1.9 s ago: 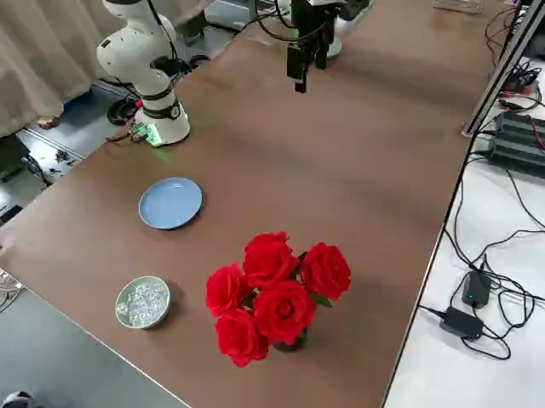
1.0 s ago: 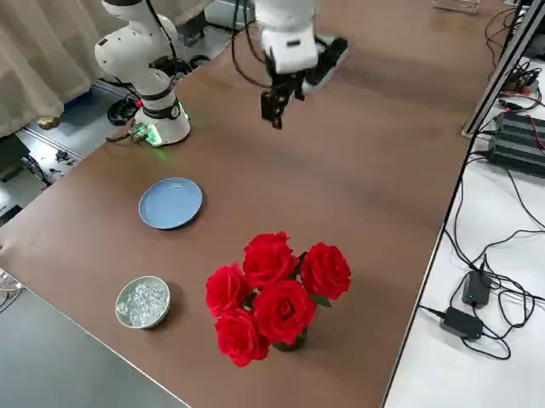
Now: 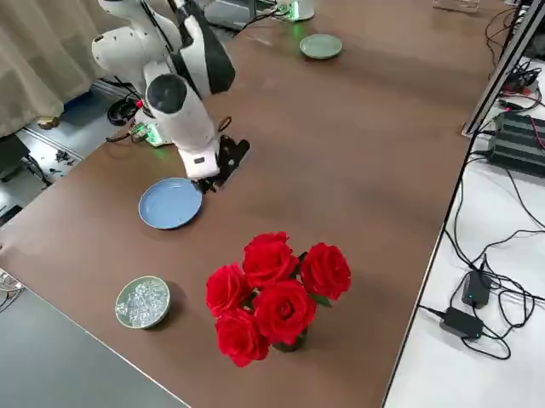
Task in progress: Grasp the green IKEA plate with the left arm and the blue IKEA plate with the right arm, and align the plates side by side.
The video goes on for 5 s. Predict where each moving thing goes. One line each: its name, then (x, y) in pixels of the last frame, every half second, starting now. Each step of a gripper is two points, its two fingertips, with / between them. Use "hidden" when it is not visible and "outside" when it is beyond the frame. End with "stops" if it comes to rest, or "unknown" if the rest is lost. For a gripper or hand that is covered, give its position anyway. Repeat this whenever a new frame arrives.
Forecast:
blue plate: (170, 203) (170, 203) (170, 203) (170, 205) (177, 206) (189, 206) (201, 205) (213, 200) (228, 191) (246, 183) (264, 174)
green plate: (321, 46) (321, 46) (321, 46) (321, 46) (321, 47) (322, 49) (323, 50) (324, 54) (328, 59) (337, 67) (347, 76)
robot's left gripper: outside outside outside (341, 22)/(350, 12) (323, 42)/(331, 32) (320, 51)/(329, 42) (324, 57)/(333, 47) (328, 61)/(336, 53) (337, 67)/(344, 59) (349, 76)/(356, 67) (358, 84)/(365, 76)
robot's right gripper: (213, 189)/(232, 164) (188, 207)/(203, 183) (186, 211)/(202, 189) (192, 211)/(206, 189) (198, 209)/(212, 188) (208, 203)/(220, 181) (221, 197)/(232, 175) (237, 188)/(246, 166) (248, 182)/(258, 160) (265, 172)/(273, 150) (282, 160)/(290, 138)

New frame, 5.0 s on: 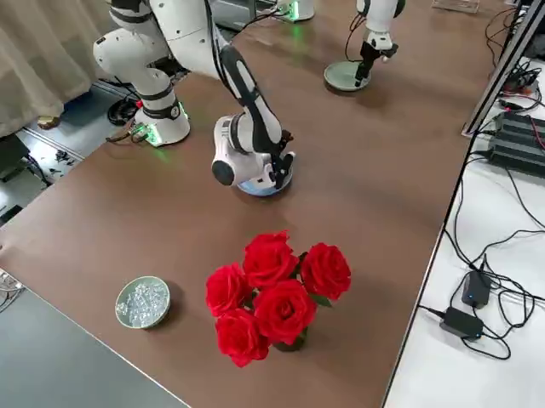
blue plate: (264, 174) (270, 170) (276, 166) (279, 163) (285, 158) (292, 150) (299, 143) (307, 137) (311, 135) (316, 133) (316, 133)
green plate: (347, 76) (349, 77) (351, 79) (352, 80) (352, 81) (353, 84) (353, 87) (353, 90) stops
robot's left gripper: (358, 84)/(365, 76) (361, 91)/(367, 83) (363, 92)/(369, 84) (359, 94)/(365, 87) (360, 97)/(366, 90) (353, 102)/(359, 95) (348, 104)/(353, 98) (346, 106)/(351, 101) stops
robot's right gripper: (282, 160)/(290, 138) (291, 155)/(299, 134) (297, 151)/(306, 130) (297, 153)/(306, 132) (301, 151)/(310, 130) (308, 143)/(317, 123) (317, 130)/(326, 110) (324, 126)/(333, 106) (331, 122)/(340, 102) stops

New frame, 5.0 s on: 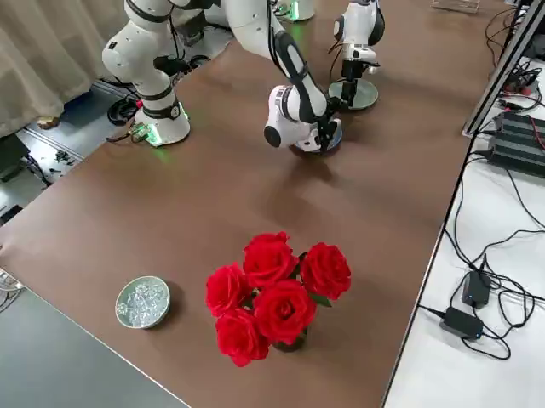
blue plate: (316, 133) (316, 133) (316, 133) (319, 131) (322, 128) (326, 126) (327, 124) (329, 123) stops
robot's left gripper: (346, 107)/(350, 105) (347, 107)/(351, 104) (369, 83)/(373, 78) (385, 54)/(391, 46) (404, 14)/(410, 6) outside outside outside outside stops
robot's right gripper: (332, 124)/(341, 104) (332, 124)/(341, 104) (332, 124)/(341, 104) (336, 120)/(344, 101) (341, 113)/(349, 94) (342, 113)/(350, 94) (342, 113)/(350, 93) (344, 108)/(352, 89) stops

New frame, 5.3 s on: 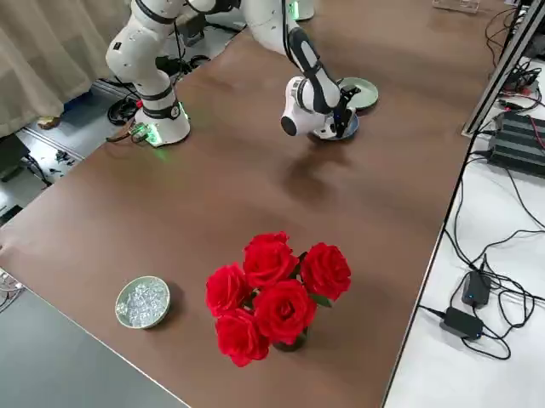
robot's right gripper: (349, 110)/(357, 91) (351, 110)/(359, 90) (352, 110)/(359, 90) (353, 111)/(361, 92) (355, 113)/(363, 94) (357, 112)/(365, 91) (358, 114)/(362, 89) (346, 131)/(348, 103) (311, 133)/(320, 109) (295, 88)/(312, 65) (291, 60)/(312, 41)

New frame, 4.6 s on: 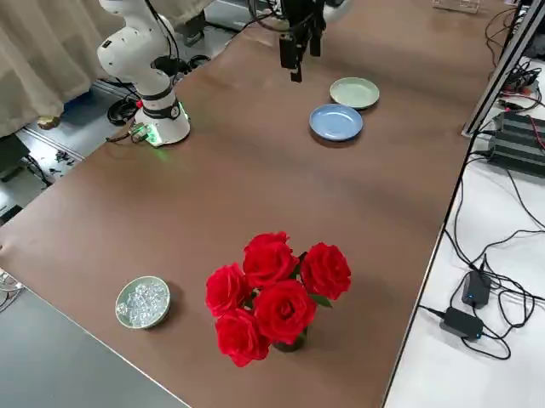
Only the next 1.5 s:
robot's right gripper: (296, 80)/(314, 57) (290, 59)/(312, 41) (287, 67)/(307, 48) (292, 69)/(312, 48)

